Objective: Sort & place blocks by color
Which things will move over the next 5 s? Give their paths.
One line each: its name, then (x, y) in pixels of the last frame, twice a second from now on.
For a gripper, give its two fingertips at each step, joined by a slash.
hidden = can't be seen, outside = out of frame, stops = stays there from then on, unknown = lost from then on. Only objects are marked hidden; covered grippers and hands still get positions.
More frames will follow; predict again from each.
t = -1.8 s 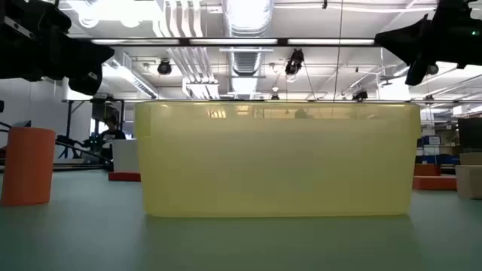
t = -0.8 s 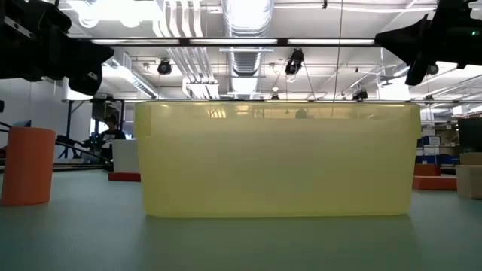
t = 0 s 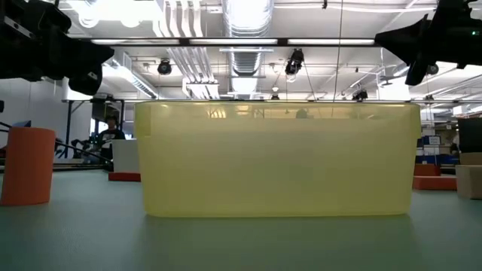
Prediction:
robot's left gripper: (112, 59)/(112, 59) (112, 59)/(112, 59) (116, 67)/(116, 67) (116, 21)/(116, 21) outside outside outside (162, 1)/(162, 1) (157, 53)/(157, 53) (100, 51)/(100, 51) (162, 54)/(162, 54)
robot's right gripper: (374, 44)/(374, 44) (374, 44)/(374, 44) (374, 44)/(374, 44) (375, 33)/(375, 33) outside outside outside stops

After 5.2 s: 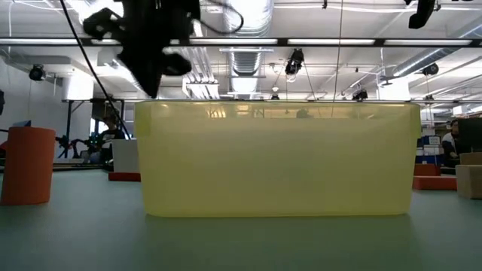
flat red block: (130, 177) (130, 177) (130, 177) (130, 177) (130, 177) (128, 177) (126, 170) (145, 136) (175, 93) hidden hidden
robot's left gripper: (152, 96)/(152, 96) (131, 157)/(130, 157) (148, 158)/(134, 160) (144, 163)/(128, 166) (156, 163)/(142, 166) (143, 172)/(127, 175) (136, 176)/(127, 177) (157, 128)/(150, 129) (180, 100)/(177, 99) (169, 146)/(167, 145) (172, 156)/(168, 155)

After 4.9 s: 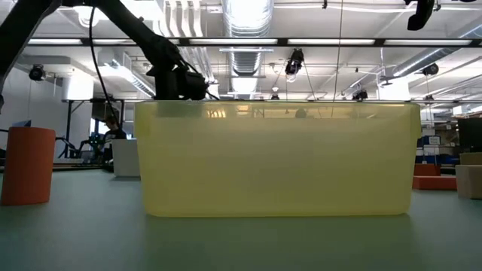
robot's left gripper: (173, 154)/(170, 154) (170, 158)/(166, 158) (183, 114)/(186, 111) (213, 51)/(218, 42) (214, 43)/(218, 32) stops
robot's right gripper: outside outside (351, 1)/(351, 1) (331, 18)/(331, 18) (326, 47)/(326, 47) (372, 92)/(372, 92) (412, 129)/(421, 130) (399, 163)/(426, 165) (393, 181)/(418, 182) (395, 175)/(408, 177) (369, 135)/(381, 138)

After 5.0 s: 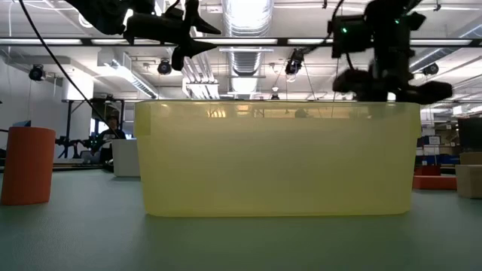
robot's left gripper: (214, 43)/(218, 32) (214, 42)/(218, 30) (204, 19)/(206, 7) outside (195, 5)/outside (200, 23)/(203, 9) (199, 30)/(205, 12) (124, 47)/(147, 31) (51, 122)/(83, 121) (28, 160)/(62, 163) (13, 161)/(60, 164)
robot's right gripper: (369, 135)/(381, 138) (303, 116)/(312, 119) (296, 146)/(303, 148) (299, 166)/(306, 167) (295, 157)/(307, 159) (286, 103)/(296, 107) (296, 52)/(304, 60) (309, 52)/(317, 61) (311, 51)/(318, 61) (311, 49)/(318, 60) (313, 46)/(319, 57)

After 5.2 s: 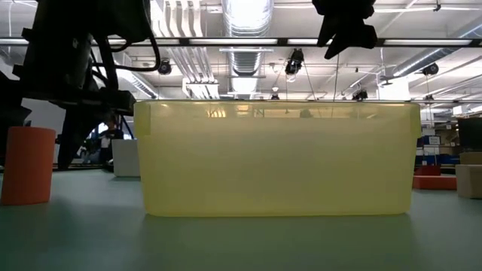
tan block: hidden hidden (24, 185) (29, 167) (59, 90) (140, 0) hidden hidden hidden hidden hidden
robot's left gripper: (9, 162)/(61, 166) (8, 181)/(61, 182) (15, 185)/(48, 186) (32, 176)/(59, 176) (68, 97)/(90, 95) (139, 1)/outside outside (271, 26)/(278, 8) (277, 110)/(278, 108) (255, 160)/(254, 162) (256, 163)/(256, 166)
robot's right gripper: (313, 45)/(319, 56) (314, 46)/(320, 57) (316, 47)/(322, 58) (318, 47)/(324, 58) (324, 39)/(330, 51) (346, 20)/(352, 34) outside outside outside outside outside

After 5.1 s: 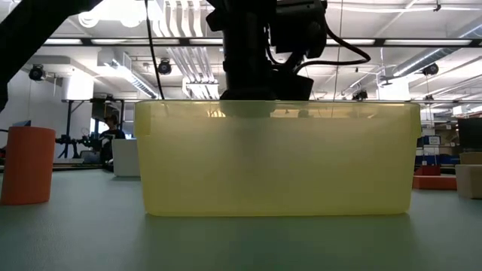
small red block: hidden hidden hidden hidden hidden hidden hidden hidden hidden (262, 69) (234, 18)
robot's left gripper: (256, 163)/(256, 166) (260, 90)/(262, 85) (230, 30)/(232, 21) (201, 33)/(203, 25) (185, 39)/(187, 33) (198, 17)/(199, 8) (205, 11)/(208, 1) outside outside (214, 5)/outside outside
robot's right gripper: outside outside (324, 10)/(333, 25) (308, 79)/(321, 87) (311, 135)/(330, 139) (316, 165)/(335, 165) (319, 178)/(337, 177) (320, 186)/(334, 185) (314, 164)/(323, 165) (242, 48)/(246, 59) outside/(225, 11)

